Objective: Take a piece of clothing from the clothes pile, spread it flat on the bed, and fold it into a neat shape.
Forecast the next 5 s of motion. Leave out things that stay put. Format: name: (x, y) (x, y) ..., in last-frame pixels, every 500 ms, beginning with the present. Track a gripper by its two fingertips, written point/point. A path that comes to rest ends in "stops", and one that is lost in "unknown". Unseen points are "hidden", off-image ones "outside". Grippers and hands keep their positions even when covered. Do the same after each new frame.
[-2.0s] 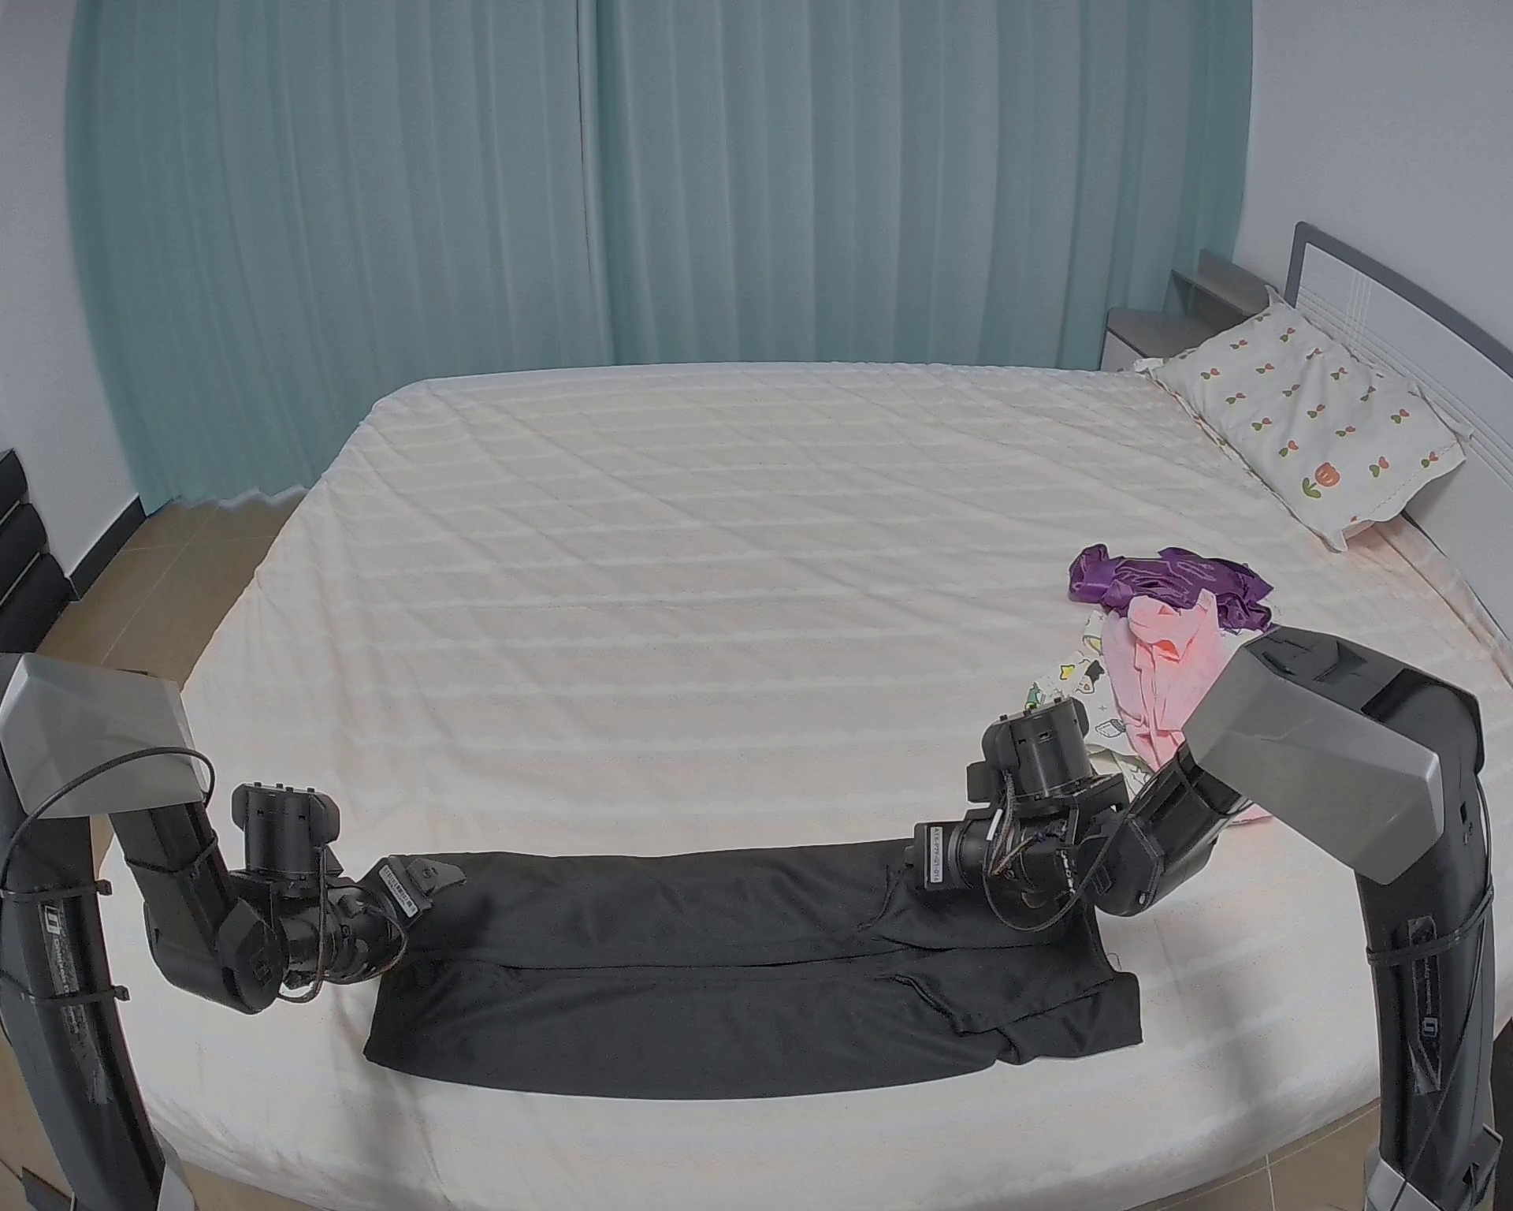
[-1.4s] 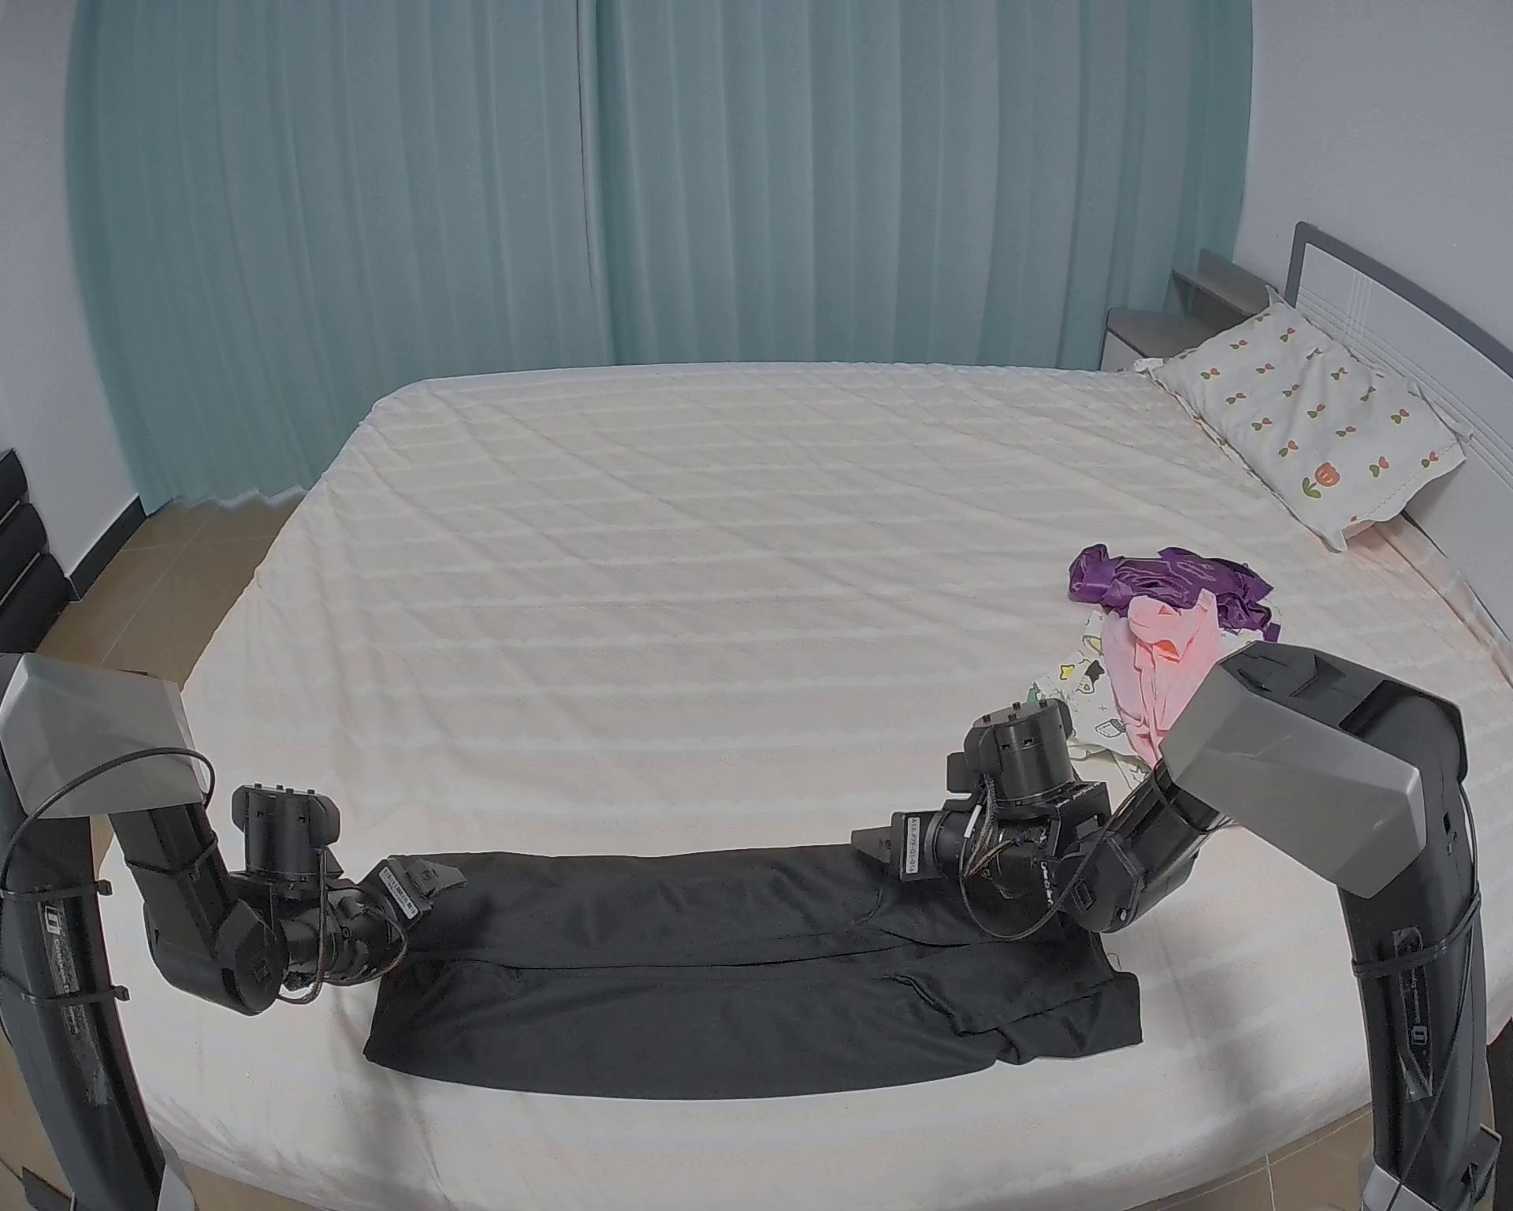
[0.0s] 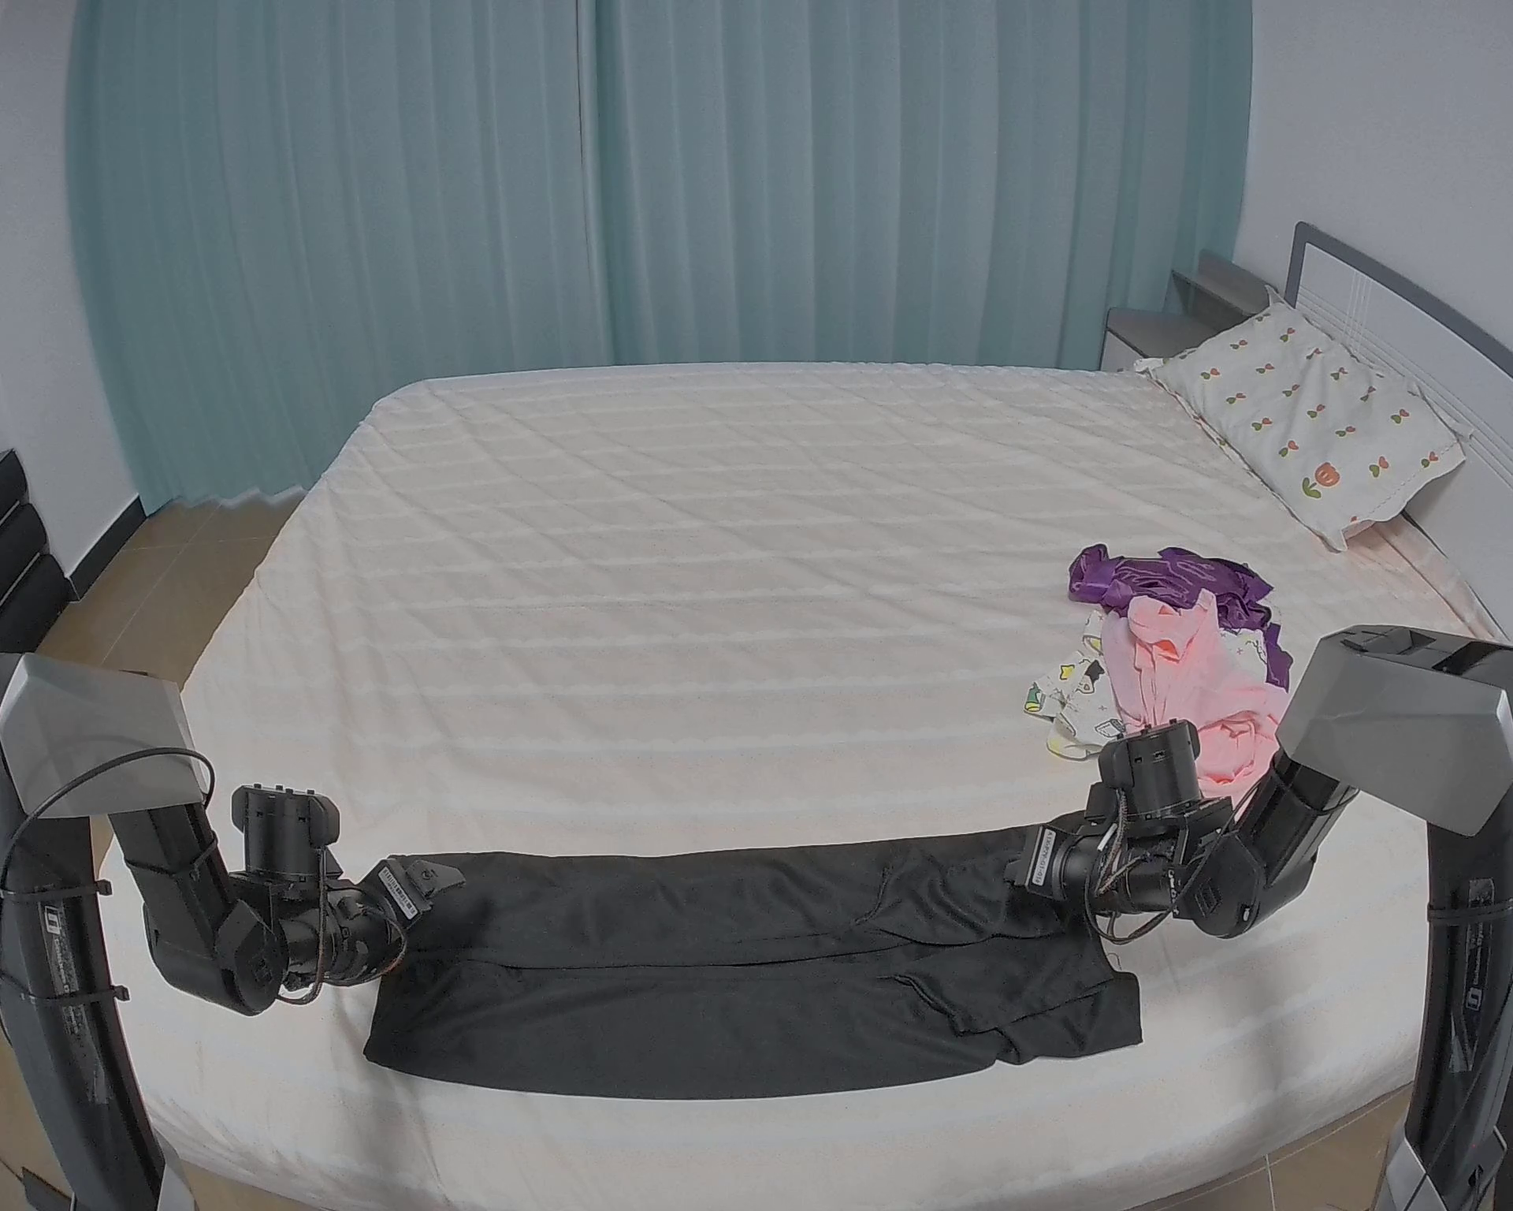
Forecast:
black trousers: (752, 965) (754, 960) (752, 963) (752, 963) (752, 963) (752, 963) (749, 961) (747, 962) (748, 951) (749, 934) (748, 926)
robot's left gripper: (393, 941)/(457, 879) (394, 941)/(458, 879) (393, 941)/(458, 879) (393, 938)/(457, 877) (374, 868)/(441, 808) (376, 876)/(449, 830) (401, 839)/(405, 836) (370, 853)/(424, 809) (353, 899)/(419, 840) (356, 947)/(430, 902) (376, 997)/(450, 968)
robot's right gripper: (1009, 870)/(1014, 871) (1019, 809)/(1023, 810) (1037, 848)/(1042, 849) (1021, 866)/(1070, 882) (1063, 835)/(1130, 884) (1053, 828)/(1118, 879) (1053, 828)/(1118, 879) (1052, 829)/(1118, 880) (1050, 831)/(1116, 882) stops

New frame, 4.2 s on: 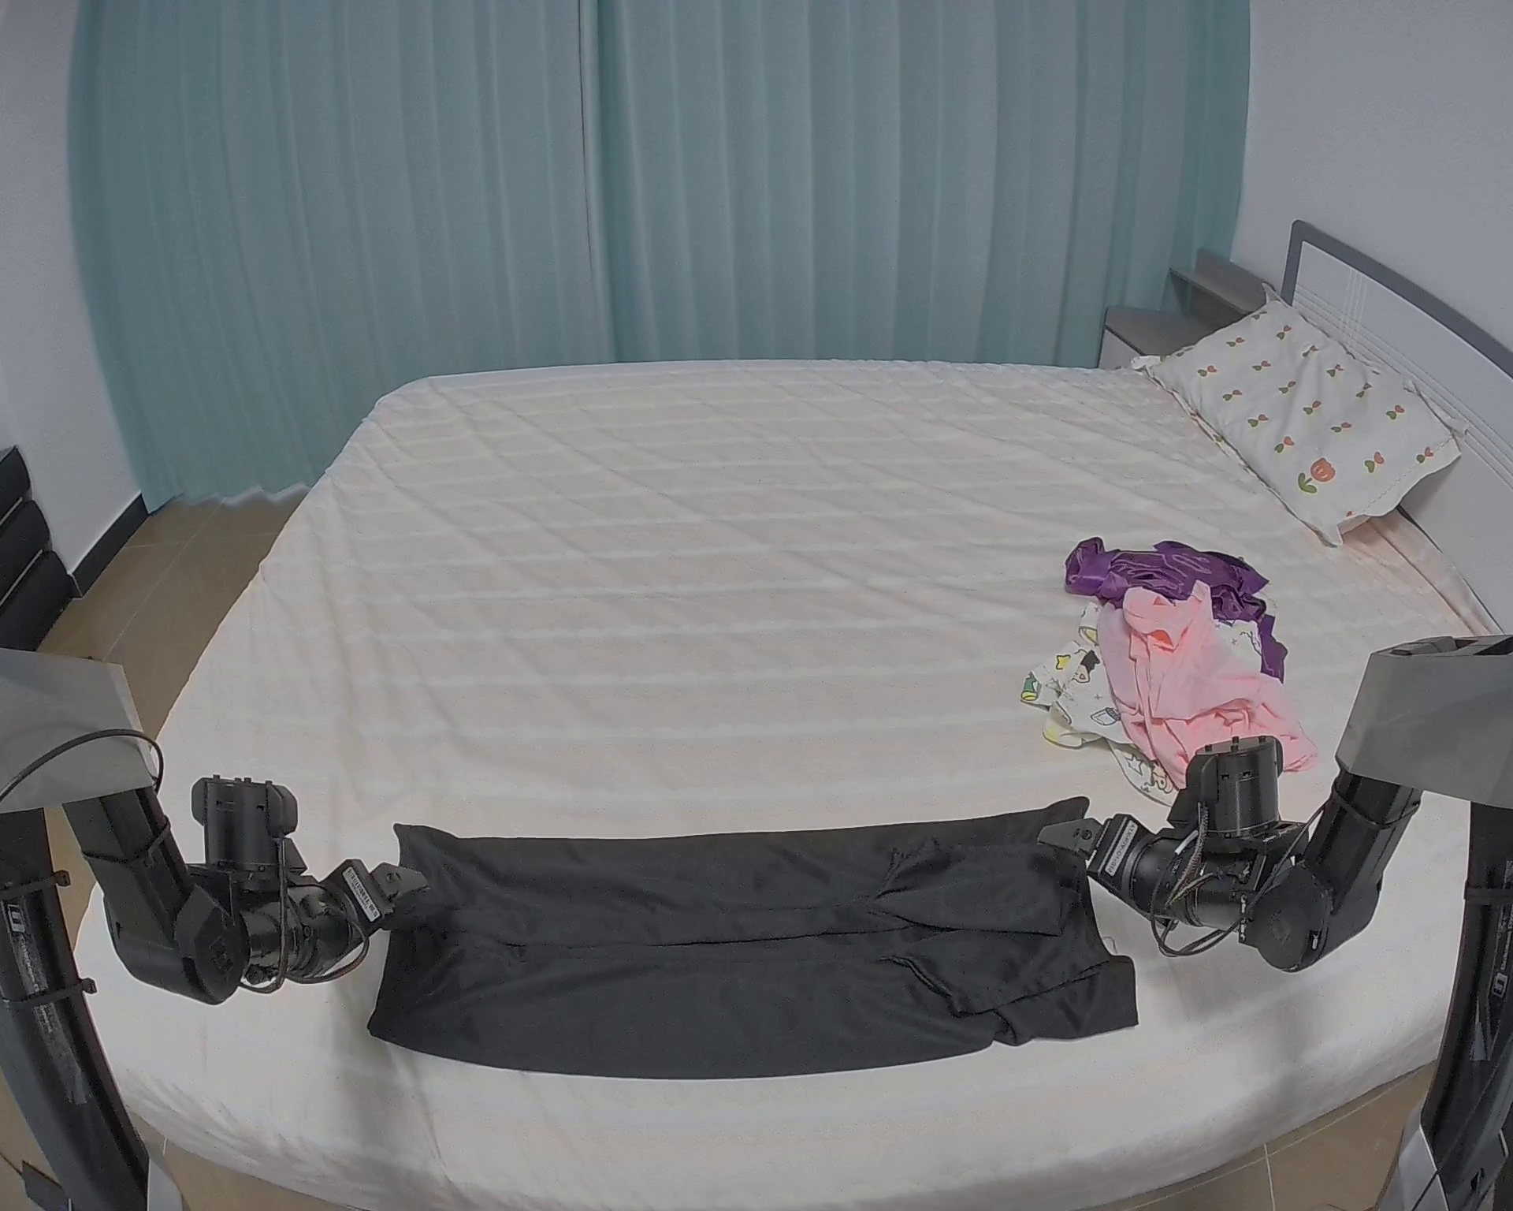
robot's left gripper: (352, 939)/(421, 883) (367, 967)/(444, 929) (388, 994)/(407, 987) (368, 1008)/(374, 1007) (325, 974)/(407, 942) (354, 907)/(432, 874) (392, 912)/(469, 889) (384, 909)/(460, 889) (398, 919)/(476, 904) (430, 912)/(478, 905) (413, 892)/(419, 891)

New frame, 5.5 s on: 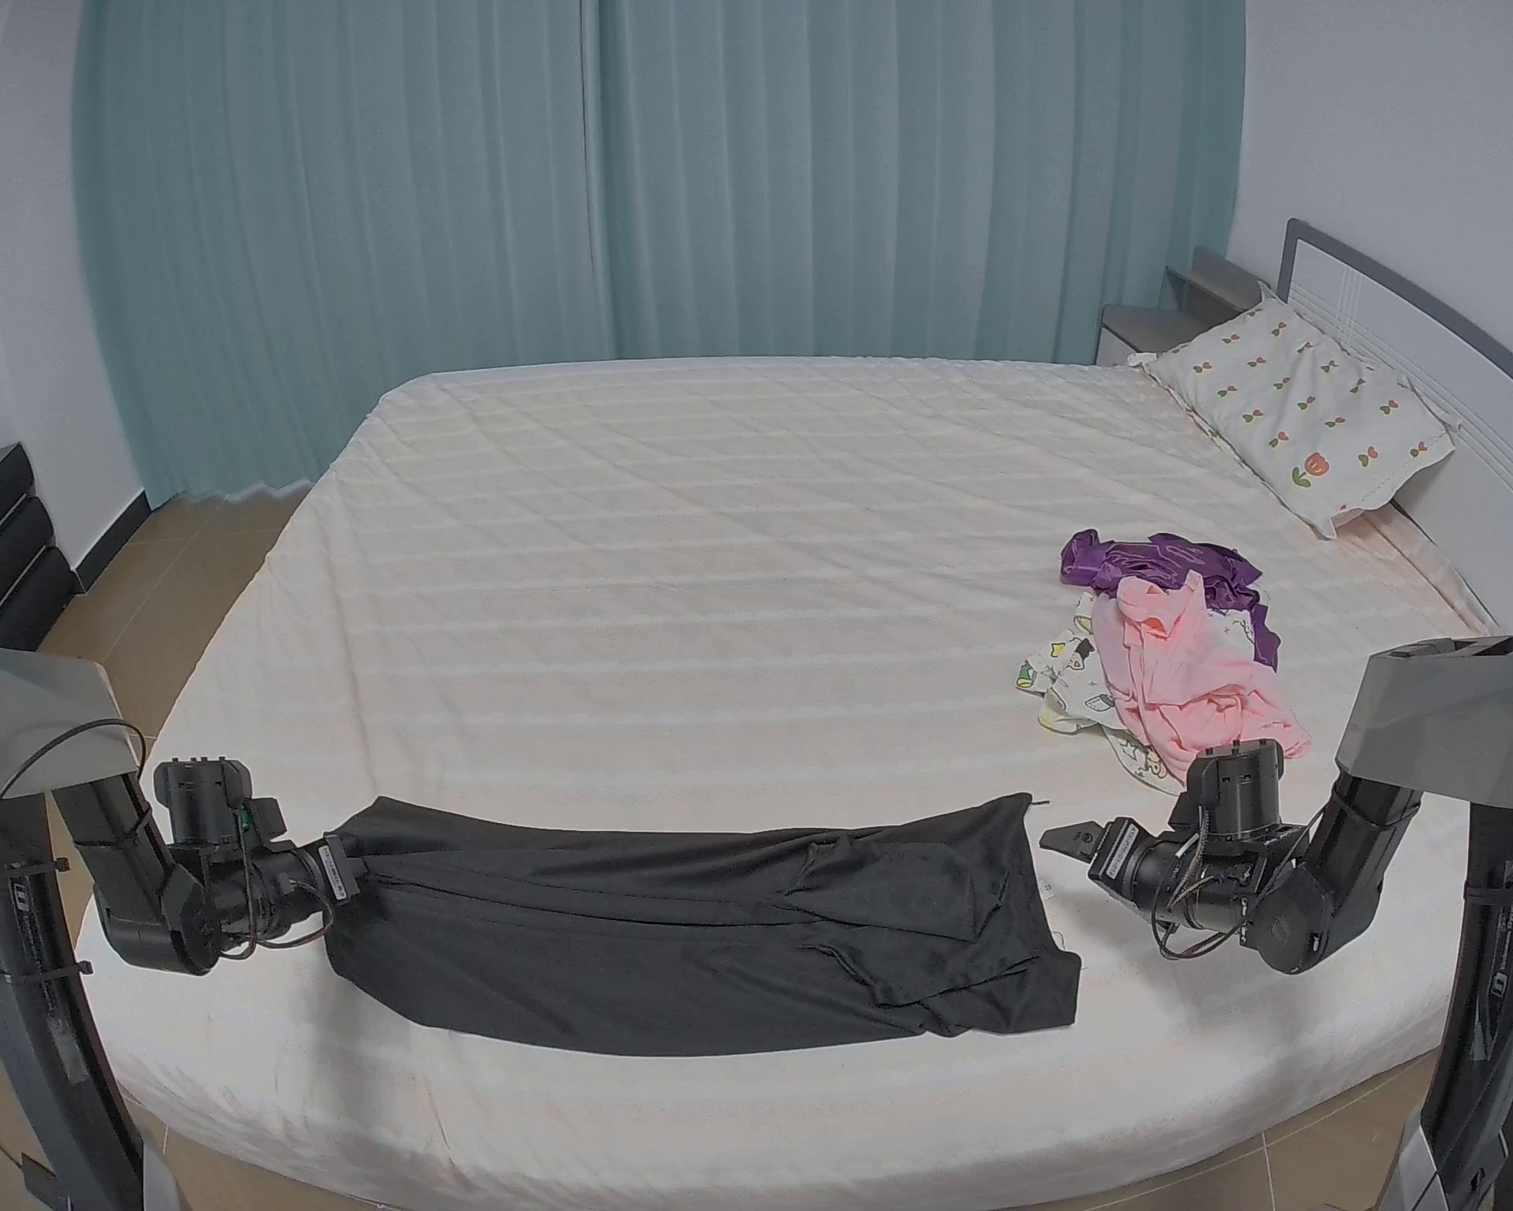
black trousers: (702, 930) (700, 932) (704, 934) (654, 934) (597, 933) (537, 935) (515, 927) (517, 912) (520, 896) (594, 898) (690, 901)
robot's left gripper: (355, 869)/(361, 867) (353, 860)/(359, 857) (406, 869)/(414, 867) (467, 881)/(476, 879) (560, 876)/(569, 875) (628, 865)/(638, 864) (594, 884)/(699, 847) (551, 922)/(647, 866) (504, 934)/(587, 871) (445, 919)/(514, 846) (427, 909)/(492, 835)
robot's right gripper: (1046, 837)/(1112, 887) (1051, 825)/(1117, 877) (1060, 819)/(1125, 872) (1060, 819)/(1125, 872) (1060, 821)/(1125, 874) (1059, 823)/(1124, 876) (1058, 826)/(1123, 878) (1045, 835)/(1112, 886) (1025, 844)/(1094, 893) (974, 851)/(1049, 894) (907, 857)/(1001, 879)

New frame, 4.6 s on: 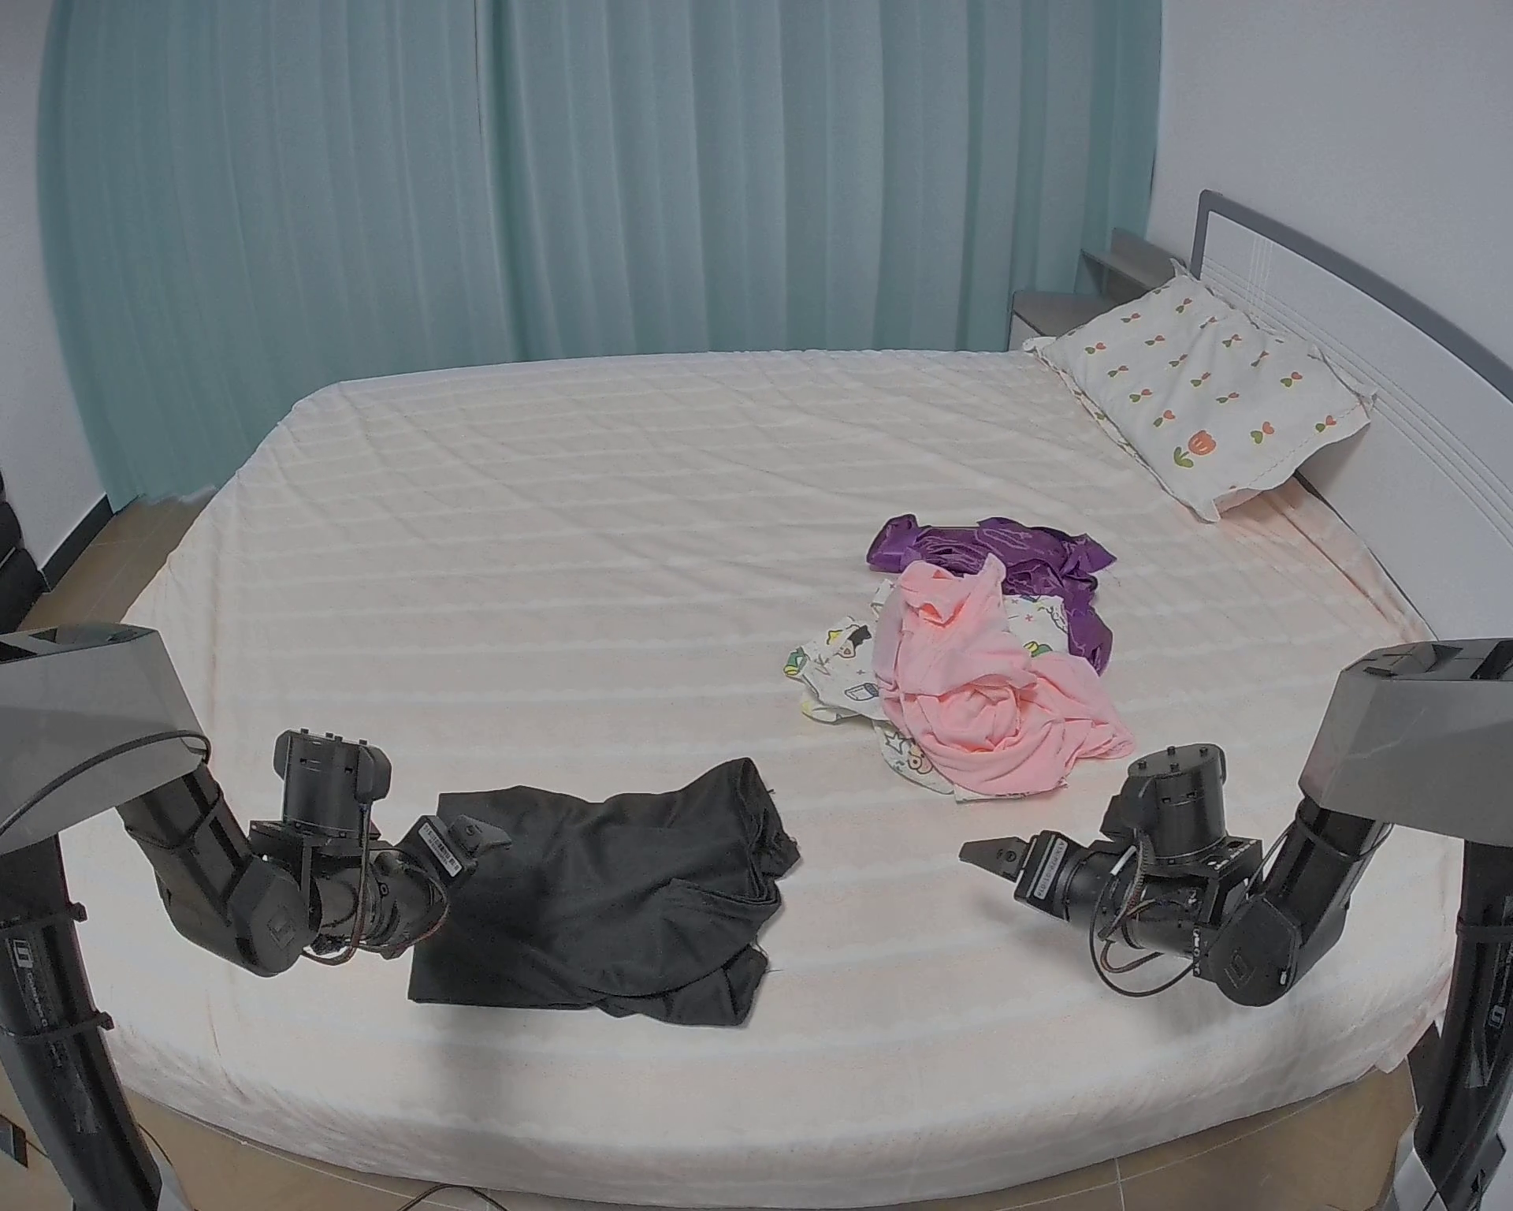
black trousers: (612, 899) (709, 901) (728, 910) (742, 918) stops
robot's right gripper: (967, 849)/(1045, 890) (896, 859)/(994, 874) (810, 870)/(914, 863) (880, 906)/(886, 905) (933, 961)/(938, 961) (897, 953)/(995, 938) (846, 795)/(932, 824) (847, 781)/(923, 821) (894, 779)/(903, 785) (926, 764)/(930, 767) (917, 752)/(953, 783)

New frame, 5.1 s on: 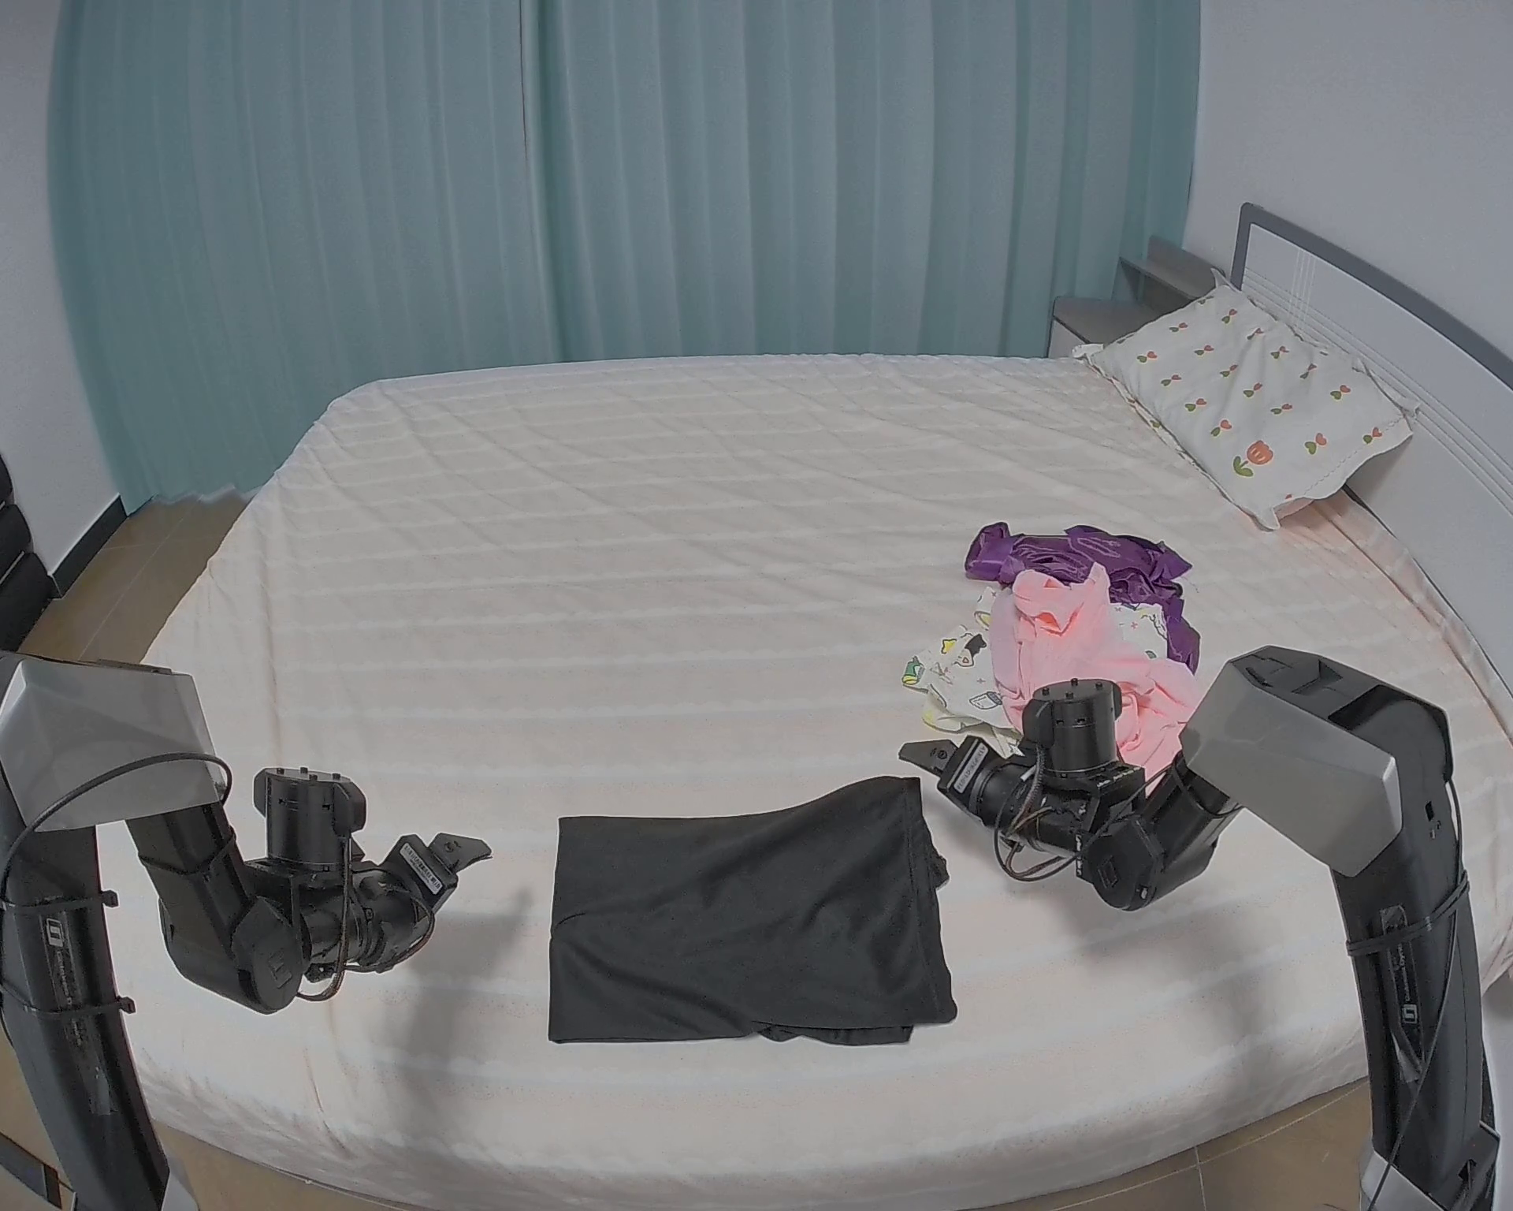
black trousers: (754, 918) (752, 887) (749, 866) (751, 865) (755, 869) (759, 870) (761, 869) (761, 883) (762, 910) (764, 922) (764, 922)
robot's right gripper: (909, 749)/(964, 798) (893, 889)/(959, 904) (873, 906)/(941, 916) (900, 929)/(910, 929) (933, 936)/(937, 936) (948, 939)/(953, 939) (948, 925)/(962, 925) (911, 870)/(986, 889) (883, 790)/(955, 830) (908, 801)/(919, 808) (925, 794)/(938, 803)

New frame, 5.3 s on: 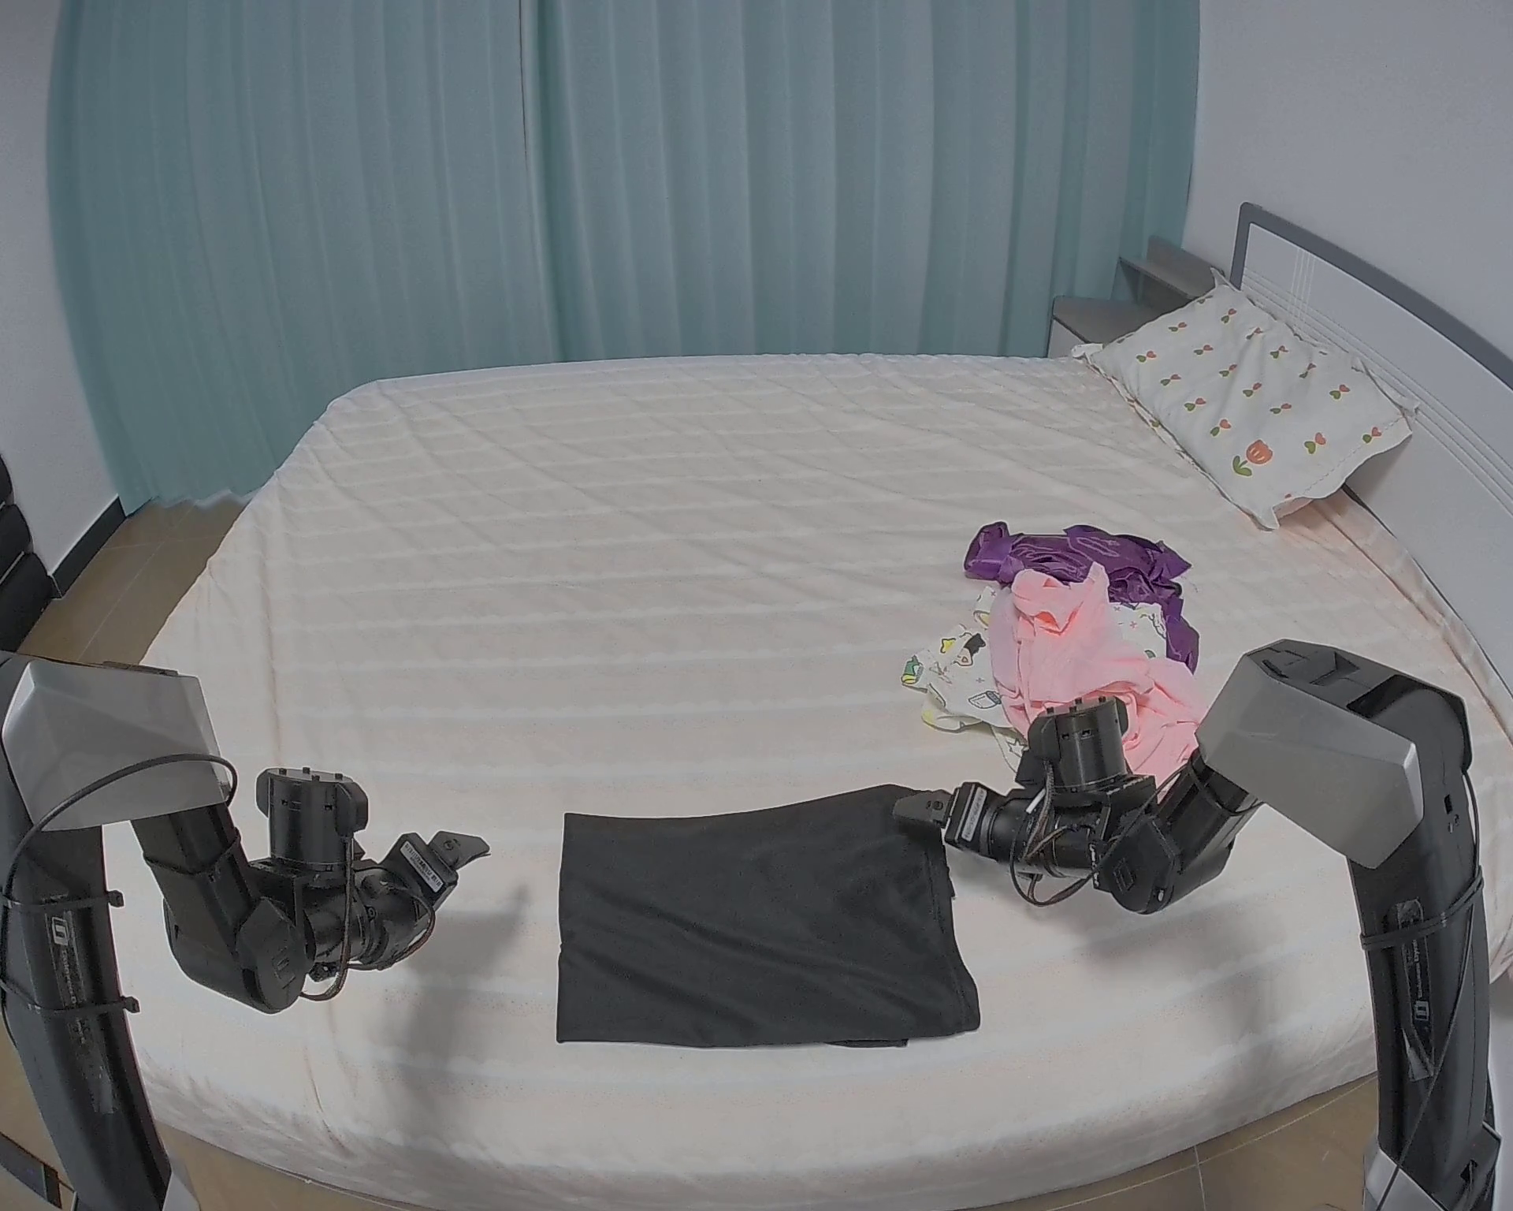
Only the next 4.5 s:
black trousers: (764, 922) (764, 922) (764, 922) (774, 924) (788, 926) (801, 926) (796, 925) (778, 923) stops
robot's right gripper: (902, 804)/(974, 841) (841, 882)/(920, 900) (842, 888)/(921, 907) (841, 890)/(920, 909) (862, 906)/(901, 912) (889, 913)/(896, 914) (900, 902)/(907, 903) stops

